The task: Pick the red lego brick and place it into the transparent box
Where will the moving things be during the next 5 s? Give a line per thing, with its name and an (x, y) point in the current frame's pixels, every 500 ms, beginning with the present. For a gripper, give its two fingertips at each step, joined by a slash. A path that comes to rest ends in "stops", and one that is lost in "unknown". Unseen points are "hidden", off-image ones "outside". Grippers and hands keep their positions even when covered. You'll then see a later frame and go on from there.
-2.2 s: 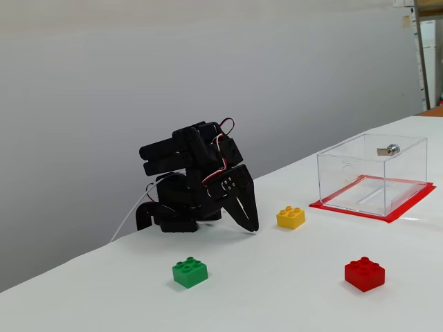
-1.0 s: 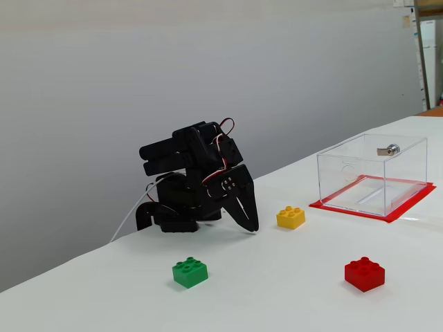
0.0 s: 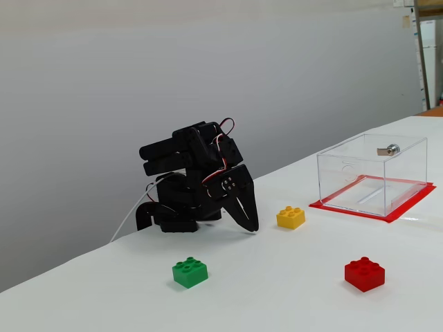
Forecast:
gripper: (242, 234)/(242, 234) (246, 223)/(246, 223) (255, 197)/(255, 197) (277, 195)/(277, 195) (307, 213)/(307, 213) (323, 227)/(323, 227) (327, 239)/(327, 239) (336, 241)/(336, 241) (336, 246)/(336, 246) (334, 253)/(334, 253) (346, 250)/(346, 250)

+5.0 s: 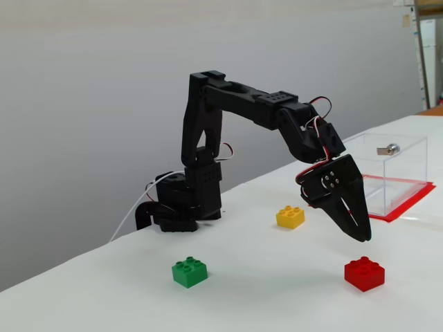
red lego brick: (365, 274) (365, 274) (365, 274) (365, 274) (365, 274) (368, 273) (370, 261) (371, 242) (361, 192) (356, 138) (368, 108)
gripper: (346, 250)/(346, 250) (345, 250)/(379, 230) (349, 259)/(384, 238) (356, 265)/(389, 243) (359, 273)/(391, 250) (359, 274)/(389, 253) (360, 277)/(374, 267) (365, 257)/(380, 247) (347, 205)/(363, 196) (344, 160)/(360, 152) (374, 122)/(378, 118)

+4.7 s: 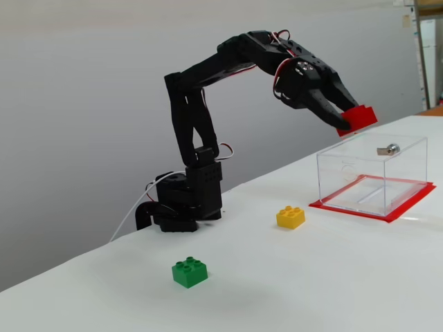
red lego brick: (356, 120) (376, 100) (381, 92) (377, 111) (374, 133) (373, 150) (371, 166) (363, 176) (355, 187) (352, 191) (352, 191)
gripper: (355, 140)/(366, 134) (379, 115)/(379, 113) (373, 105)/(367, 104) (365, 127)/(357, 125) (361, 140)/(352, 138) (364, 137)/(355, 136) (355, 145)/(336, 140) (356, 145)/(338, 140) (350, 132)/(349, 132) (332, 108)/(332, 108) (292, 124)/(292, 124)

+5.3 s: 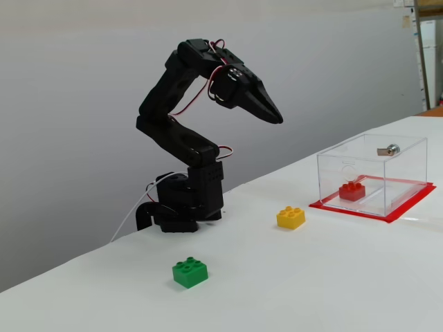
gripper: (272, 137)/(272, 137) (269, 168)/(269, 168) (268, 188)/(268, 188) (272, 211)/(272, 211) (275, 222)/(275, 222) (257, 233)/(257, 233) (243, 233)/(243, 233) stops

